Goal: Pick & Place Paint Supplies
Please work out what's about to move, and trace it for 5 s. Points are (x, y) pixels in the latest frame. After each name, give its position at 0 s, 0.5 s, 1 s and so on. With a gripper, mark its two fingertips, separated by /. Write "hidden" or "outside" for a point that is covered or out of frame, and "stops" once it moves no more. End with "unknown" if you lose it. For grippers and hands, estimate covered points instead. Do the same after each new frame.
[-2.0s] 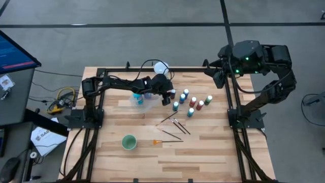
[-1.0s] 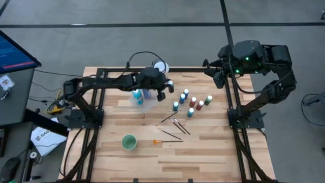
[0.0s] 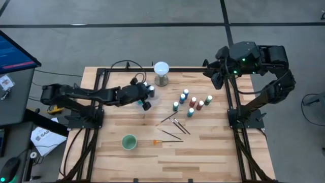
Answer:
small black paint bottle: (151, 92) (154, 95) (155, 94) (155, 94) (155, 94) (155, 93) (155, 93) (151, 93) (142, 99) (136, 101) (136, 99)
robot's left gripper: (153, 90)/(153, 90) (156, 94)/(156, 94) (157, 92)/(157, 92) (157, 91)/(157, 91) (157, 91)/(157, 91) (157, 91)/(157, 91) (156, 91)/(156, 91) (150, 92)/(150, 92) (140, 100)/(140, 100) (137, 99)/(137, 99) (138, 95)/(138, 95)

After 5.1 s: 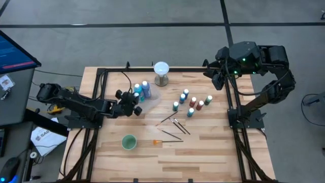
robot's left gripper: (138, 95)/(138, 95) (137, 96)/(137, 96) (136, 96)/(136, 96) (136, 97)/(136, 97) (134, 96)/(136, 98) (132, 91)/(136, 95) (124, 81)/(128, 85) (114, 74)/(118, 79) stops
robot's right gripper: (204, 73)/(208, 66) (204, 73)/(208, 66) (204, 73)/(208, 66) (204, 73)/(208, 66) (204, 74)/(208, 66) (196, 76)/(201, 68) (210, 88)/(215, 83) (213, 95)/(219, 91) (207, 96)/(213, 91) (208, 99)/(213, 95) (208, 99)/(212, 96)

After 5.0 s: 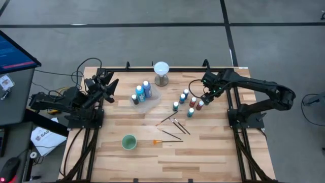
small green paint bottle: (208, 100) (208, 100) (209, 100) (208, 98) (206, 95) (205, 91) (204, 87) (188, 81) (168, 86) (154, 94) (154, 91)
robot's right gripper: (208, 99)/(212, 96) (210, 98)/(211, 97) (211, 98)/(212, 97) (207, 97)/(213, 93) (206, 99)/(211, 95) (206, 100)/(210, 97) (205, 94)/(208, 92) (187, 77)/(190, 75) (158, 90)/(160, 87) (156, 96)/(157, 94) (156, 93)/(158, 90)

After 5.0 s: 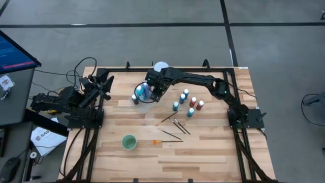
small dark red paint bottle: (200, 105) (200, 105) (200, 105) (200, 105) (200, 105) (200, 105) (200, 105) (200, 105) (200, 105) (201, 104) (204, 94)
robot's right gripper: (156, 93)/(158, 90) (157, 95)/(158, 92) (155, 95)/(157, 91) (154, 94)/(157, 88) (175, 81)/(179, 75) (191, 95)/(196, 89) (196, 105)/(201, 100) (199, 105)/(204, 100) (198, 106)/(201, 102) (202, 105)/(204, 103) (206, 95)/(208, 93)

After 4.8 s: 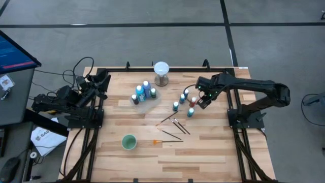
small dark red paint bottle: (204, 100) (204, 86) (181, 84) (173, 88) (164, 92) (156, 97) stops
robot's left gripper: (107, 71)/(110, 75) (107, 71)/(110, 75) (108, 71)/(111, 75) (108, 71)/(111, 75) (108, 72)/(111, 75) (108, 72)/(111, 75) (108, 72)/(111, 75) (108, 72)/(111, 75) (109, 73)/(111, 77) (109, 74)/(110, 79) (137, 90)/(139, 97)
robot's right gripper: (205, 101)/(207, 99) (202, 87)/(205, 85) (178, 84)/(181, 81) (154, 98)/(155, 95) (154, 98)/(156, 95) (157, 97)/(159, 94) (157, 98)/(159, 94) (155, 98)/(159, 92) (168, 90)/(172, 84) (182, 102)/(186, 95) (193, 109)/(200, 105)

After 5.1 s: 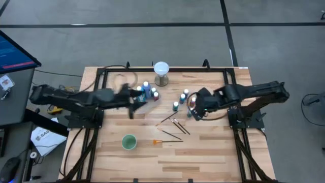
robot's left gripper: (146, 94)/(147, 100) (171, 98)/(173, 105) (177, 102)/(178, 109) (176, 101)/(178, 107) (177, 102)/(178, 108) (177, 104)/(177, 108) (177, 107)/(177, 107) (177, 108)/(177, 108) (178, 106)/(177, 113) (177, 105)/(177, 112) (175, 109)/(175, 114)

